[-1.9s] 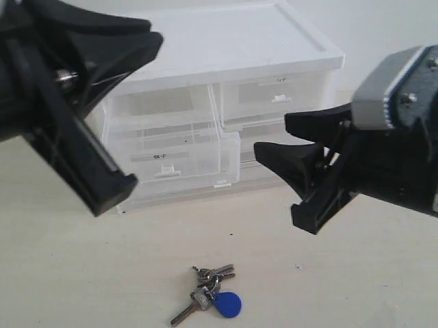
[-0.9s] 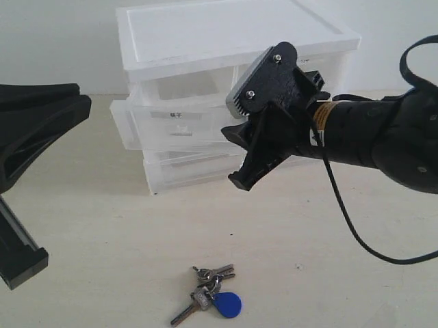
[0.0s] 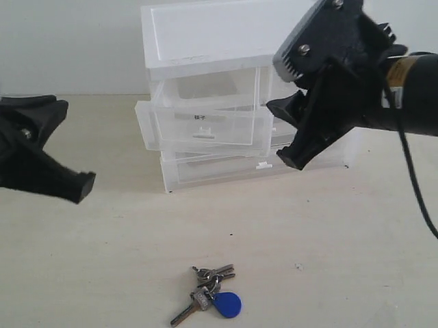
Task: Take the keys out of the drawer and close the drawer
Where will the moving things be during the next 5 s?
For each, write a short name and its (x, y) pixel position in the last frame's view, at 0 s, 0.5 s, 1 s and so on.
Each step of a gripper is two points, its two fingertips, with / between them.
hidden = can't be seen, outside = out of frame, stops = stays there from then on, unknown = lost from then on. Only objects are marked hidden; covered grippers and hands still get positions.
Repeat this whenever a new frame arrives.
small clear plastic drawer: (206, 121) (206, 121) (208, 122) (229, 120) (209, 105) (198, 93) (195, 88) (194, 87) (189, 86) (186, 79) (186, 75)
white translucent drawer cabinet: (257, 92) (257, 92) (257, 92) (257, 92) (250, 87) (243, 82) (238, 80) (237, 79) (235, 78) stops
robot's left gripper: (55, 105)/(59, 107) (96, 85)/(99, 86) (127, 114)/(129, 114) (124, 112)/(127, 113) (126, 113)/(129, 114) (124, 112)/(126, 113) (124, 112)/(127, 113) (174, 121)/(176, 123) (168, 82)/(171, 83) (205, 74)/(207, 75) (198, 70)/(200, 72)
robot's right gripper: (271, 111)/(293, 83) (294, 137)/(294, 136) (264, 133)/(264, 133) (291, 111)/(291, 111) (256, 102)/(256, 102) (245, 87)/(245, 87) (240, 77)/(240, 77) (256, 23)/(256, 23) outside stops

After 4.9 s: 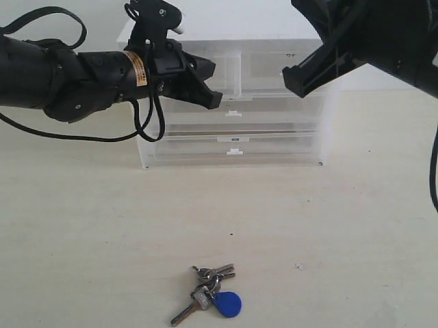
small clear plastic drawer: (186, 74) (184, 76) (183, 77) (184, 76) (183, 76) (183, 77) (183, 77) (186, 78) (188, 79) (186, 79) (193, 81)
robot's left gripper: (205, 66)/(207, 67) (200, 51)/(202, 52) (243, 84)/(245, 86) (214, 90)/(216, 91) (170, 58)/(172, 59) (61, 29)/(64, 29) (63, 18)/(66, 19) (64, 19)/(67, 20) (73, 33)/(75, 33) (108, 23)/(110, 22) (131, 38)/(132, 38)
robot's right gripper: outside outside outside outside (299, 22)/(299, 22) (252, 94)/(252, 94) (211, 74)/(211, 74) (229, 86)/(229, 86) (249, 58)/(249, 58) (394, 41)/(394, 41) (333, 44)/(333, 44)

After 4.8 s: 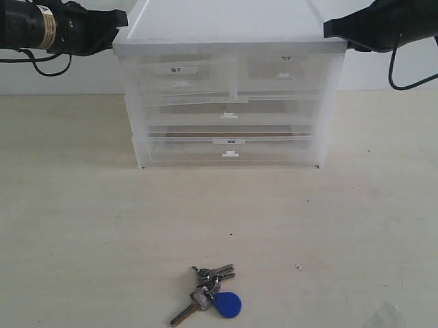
small clear plastic drawer: (184, 79) (210, 86) (236, 94) (245, 96) (242, 96) (239, 95) (233, 93) (228, 92) (226, 92) (224, 90) (219, 88)
white translucent drawer cabinet: (229, 78) (248, 85) (267, 93) (274, 96) (273, 95) (272, 95) (271, 95) (271, 93) (270, 92) (269, 88) (268, 84)
robot's left gripper: (129, 39)/(131, 39) (129, 52)/(131, 52) (161, 67)/(163, 67) (135, 42)/(137, 41) (171, 65)/(173, 65) (288, 144)/(289, 147) (248, 121)/(250, 123) (241, 108)/(242, 110) (252, 186)/(253, 189) (214, 169)/(215, 171) (225, 133)/(226, 135)
robot's right gripper: (334, 45)/(334, 45) (341, 43)/(341, 43) (307, 48)/(307, 48) (319, 101)/(319, 101) (326, 86)/(326, 86) (347, 69)/(347, 69) (349, 57)/(349, 57) (345, 62)/(345, 62) (344, 63)/(344, 63) (344, 63)/(344, 63) (358, 53)/(358, 53)

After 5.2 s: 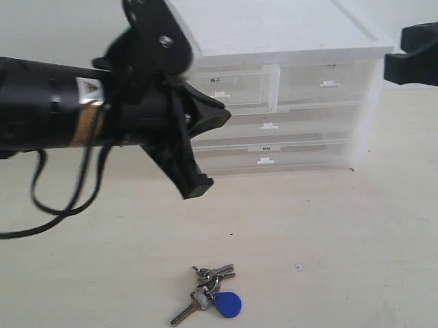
robot's left gripper: (222, 113)/(224, 116) (124, 82)/(126, 88) outside outside outside outside outside outside stops
robot's right gripper: (405, 39)/(405, 39) outside outside outside outside outside outside outside outside outside outside

